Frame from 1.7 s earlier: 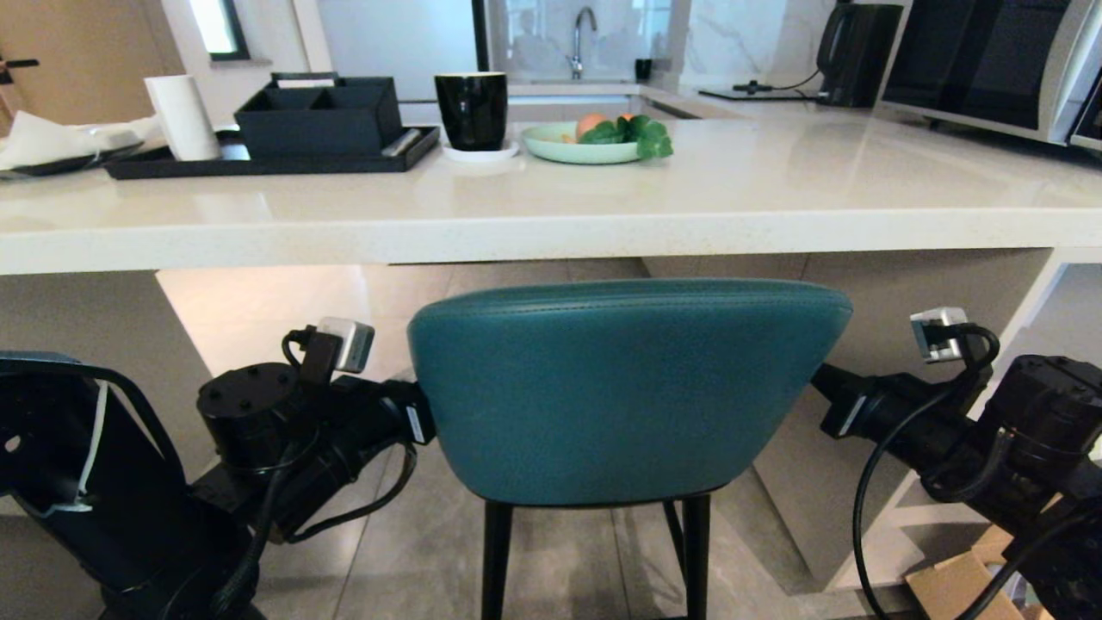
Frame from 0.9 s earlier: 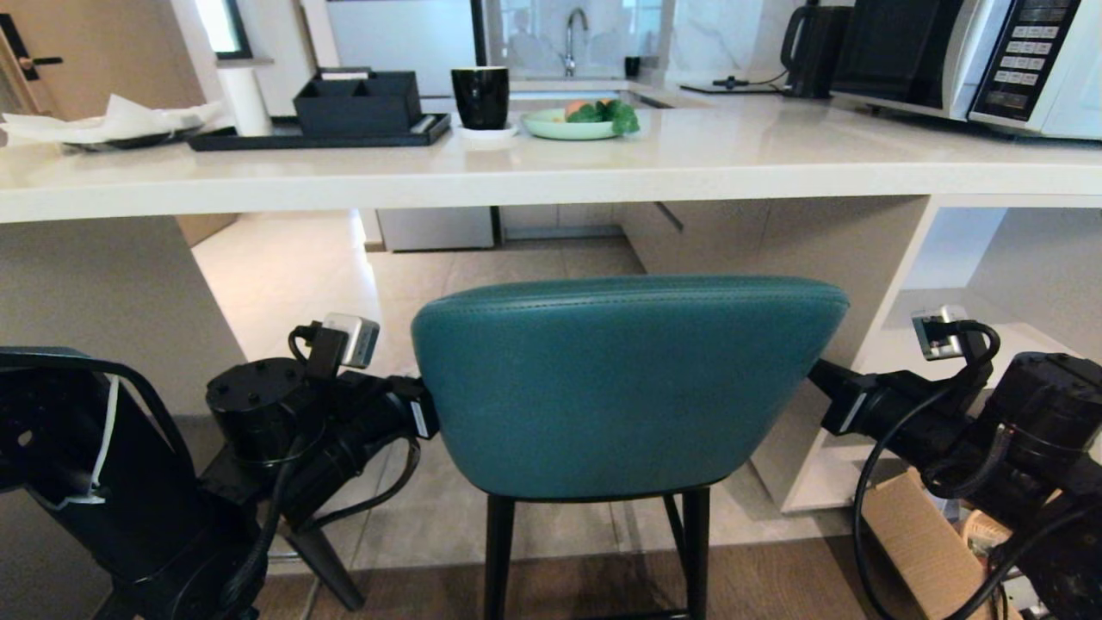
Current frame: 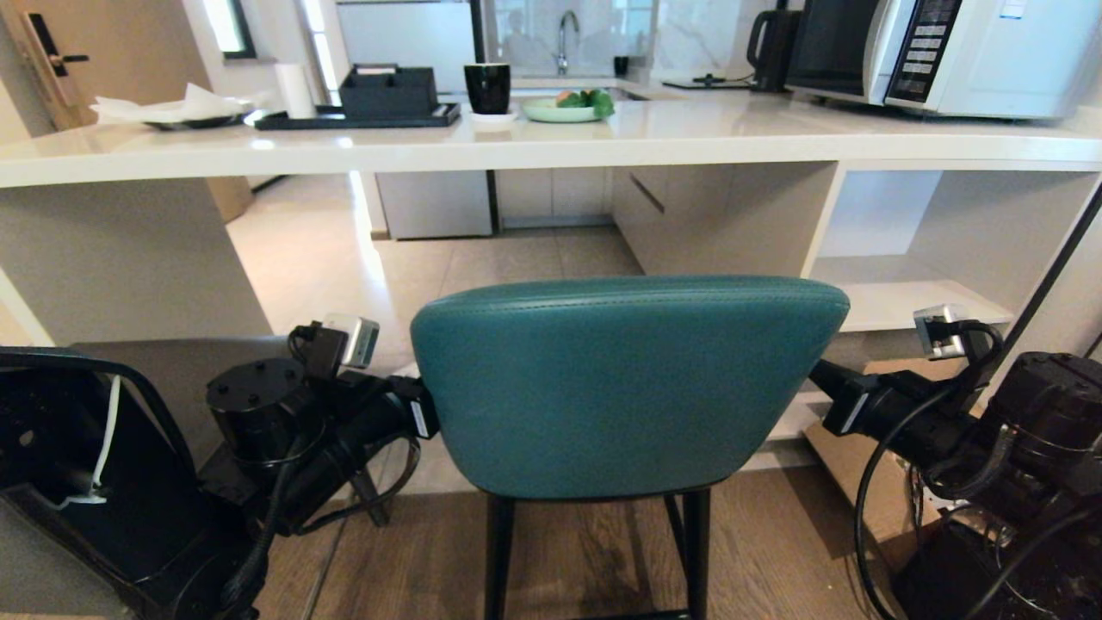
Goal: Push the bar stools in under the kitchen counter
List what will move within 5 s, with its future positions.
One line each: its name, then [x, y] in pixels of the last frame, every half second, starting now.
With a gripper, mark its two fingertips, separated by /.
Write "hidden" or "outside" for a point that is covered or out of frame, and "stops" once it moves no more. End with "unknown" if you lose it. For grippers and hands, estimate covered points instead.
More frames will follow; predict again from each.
robot's left gripper: [467, 348]/[469, 349] [469, 349]/[471, 350] [426, 344]/[429, 344] [384, 338]/[386, 339] [312, 358]/[315, 358] [124, 355]/[129, 354] outside outside outside outside outside
robot's right gripper: [785, 337]/[786, 336] [787, 337]/[788, 337] [823, 319]/[824, 318] [860, 317]/[862, 317] [944, 304]/[945, 304] [1099, 325]/[1100, 325] outside outside outside outside outside

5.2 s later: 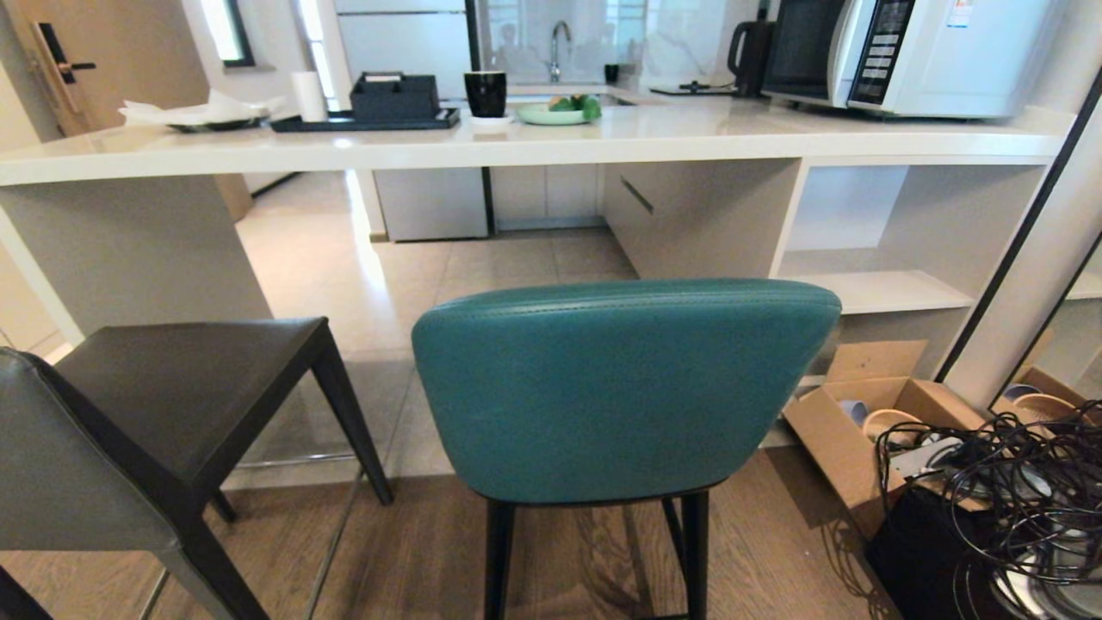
teal bar stool: [616, 432] [694, 431] [774, 429] [837, 428] [889, 426] [919, 424] [938, 421] stops
gray bar stool: [160, 463] [185, 465] [218, 468] [256, 470] [312, 472] [399, 472] [474, 470] [484, 468] stops

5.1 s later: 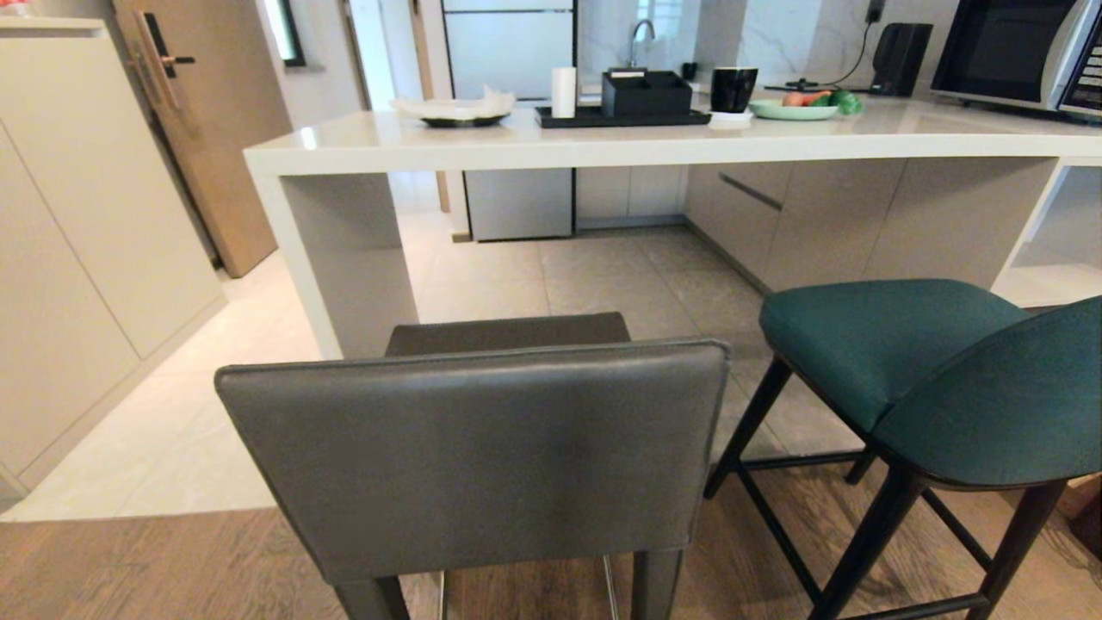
robot's left gripper: outside [133, 441]/[137, 441] [197, 413]/[200, 413] [235, 428]/[238, 429] [286, 425]/[289, 426] [309, 414]/[311, 414] [313, 416]/[315, 417] [270, 429]/[273, 429] [330, 419]/[332, 420] [342, 415]/[345, 416] [343, 420]/[346, 421]
robot's right gripper: outside [1057, 376]/[1059, 375] [870, 366]/[872, 365] [810, 380]/[811, 380] [758, 396]/[759, 396] [708, 372]/[710, 371] [691, 363]/[692, 362] [692, 363]/[694, 363] [686, 358]/[687, 358] stops

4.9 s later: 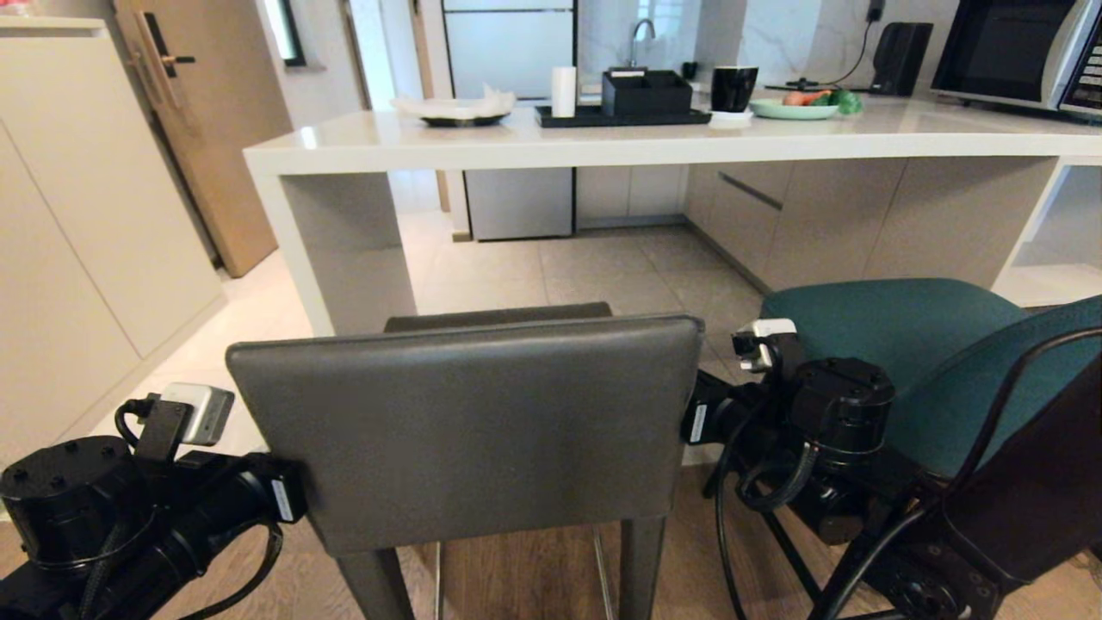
teal bar stool: [938, 420] [946, 427] [954, 434] [954, 433] [954, 433] [954, 432] [954, 432] [954, 432] [959, 441] [968, 455] [976, 468]
gray bar stool: [477, 449] [478, 450] [479, 451] [488, 445] [497, 438] [503, 432] stops
robot's left gripper: [342, 420]/[345, 421] [348, 421]/[350, 421] [364, 442]/[366, 443] [374, 443]/[377, 444] [364, 396]/[367, 396] [361, 366]/[364, 366] [335, 371]/[337, 371] [348, 358]/[350, 359] [359, 355]/[362, 356] [361, 362]/[364, 362] [363, 365]/[365, 365]
robot's right gripper: [681, 355]/[683, 355] [681, 354]/[683, 354] [672, 349]/[674, 349] [671, 353]/[672, 352] [669, 371]/[671, 370] [683, 361]/[684, 361] [692, 344]/[694, 343] [687, 336]/[688, 335] stops

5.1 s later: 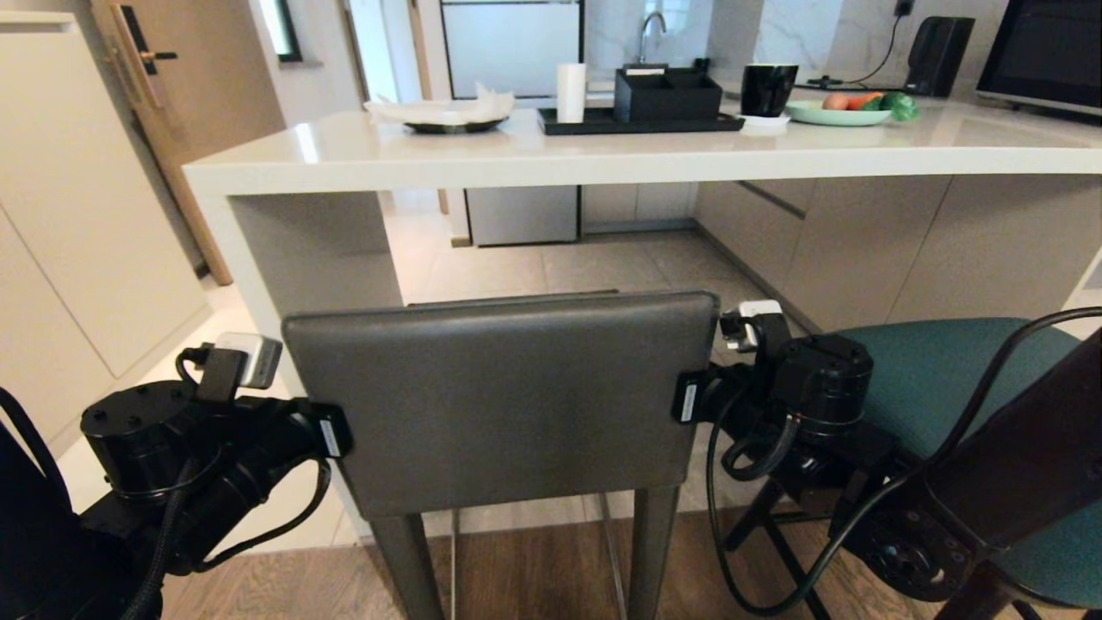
teal bar stool: [978, 472] [1007, 513] [1032, 551] [1037, 560] stops
robot's left gripper: [362, 364]/[364, 364] [363, 363]/[366, 364] [364, 364]/[366, 364] [360, 368]/[362, 368] [289, 380]/[292, 380] [257, 386]/[260, 386] [196, 421]/[199, 421] [45, 446]/[49, 446] outside outside outside
robot's right gripper: [686, 335]/[688, 335] [686, 337]/[688, 337] [684, 338]/[685, 338] [685, 339]/[687, 338] [722, 336]/[723, 336] [800, 327]/[802, 327] [1014, 368]/[1017, 368] outside outside outside outside

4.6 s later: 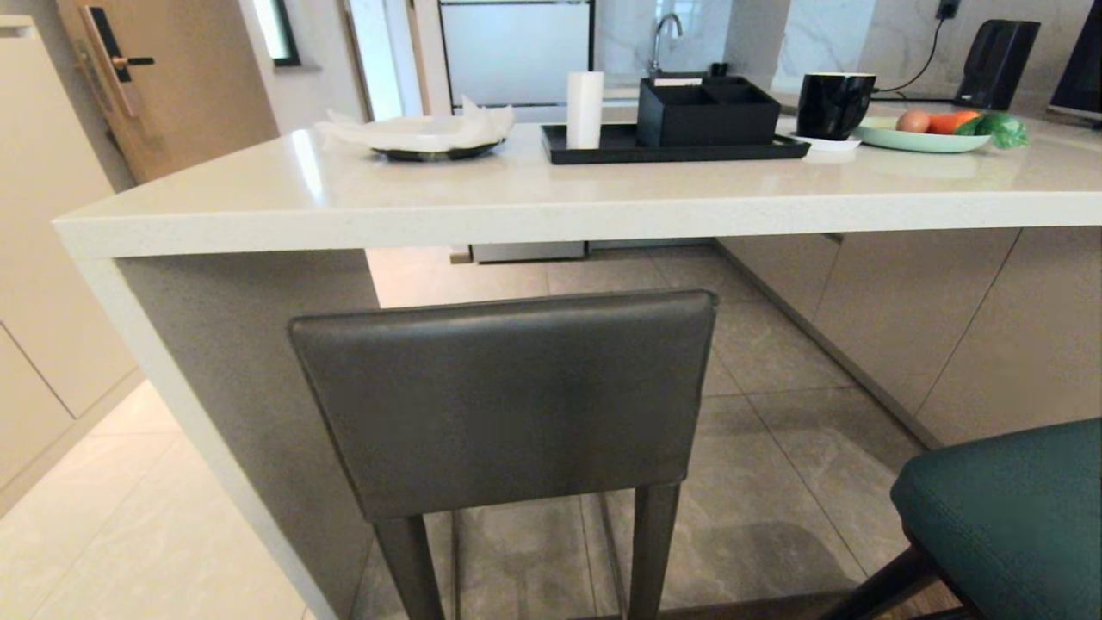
teal bar stool: [1033, 565] [1033, 565] [1033, 565] [1035, 564] [1040, 561] [1045, 559] [1054, 553] [1019, 516] [988, 480] [980, 470] [954, 472]
gray bar stool: [508, 432] [508, 432] [508, 432] [512, 432] [524, 431] [537, 429] [560, 430] [570, 402] [564, 370] [560, 360] [514, 360]

